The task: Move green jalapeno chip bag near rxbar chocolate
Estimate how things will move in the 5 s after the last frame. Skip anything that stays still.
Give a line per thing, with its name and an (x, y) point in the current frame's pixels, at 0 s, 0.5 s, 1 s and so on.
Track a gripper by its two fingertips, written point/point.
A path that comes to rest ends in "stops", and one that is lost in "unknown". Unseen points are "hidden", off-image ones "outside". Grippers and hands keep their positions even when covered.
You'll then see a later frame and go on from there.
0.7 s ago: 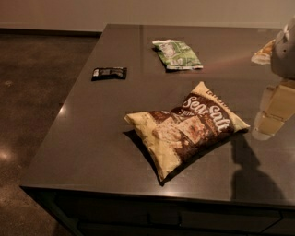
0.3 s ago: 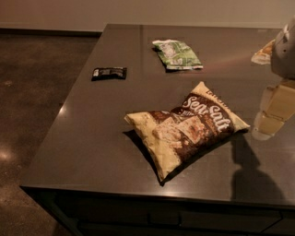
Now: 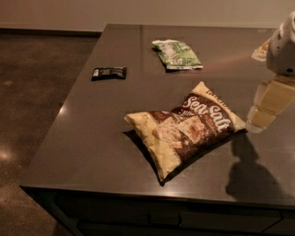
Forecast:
robot gripper: (252, 130)/(254, 57) (231, 111)/(246, 48) (219, 94)/(242, 43) (211, 81)/(239, 39) (202, 73)/(230, 37) (193, 67)/(220, 36) (185, 65)/(211, 38) (178, 65)/(203, 39) (173, 65)/(198, 41) (171, 65)/(195, 42) (172, 65)/(192, 44)

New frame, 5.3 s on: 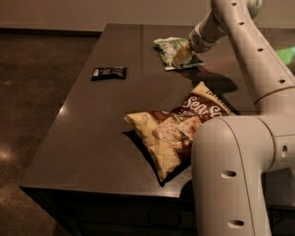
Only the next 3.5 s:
green jalapeno chip bag: (177, 53) (176, 50) (169, 50) (158, 51) (143, 52) (135, 56) (132, 59) (131, 62)
robot gripper: (174, 65)/(189, 47) (180, 60)/(184, 53) (174, 57)/(177, 52) (164, 56)/(167, 52) (150, 57)/(153, 53) (143, 61)/(146, 56) (139, 64)/(145, 55) (137, 67)/(147, 53)

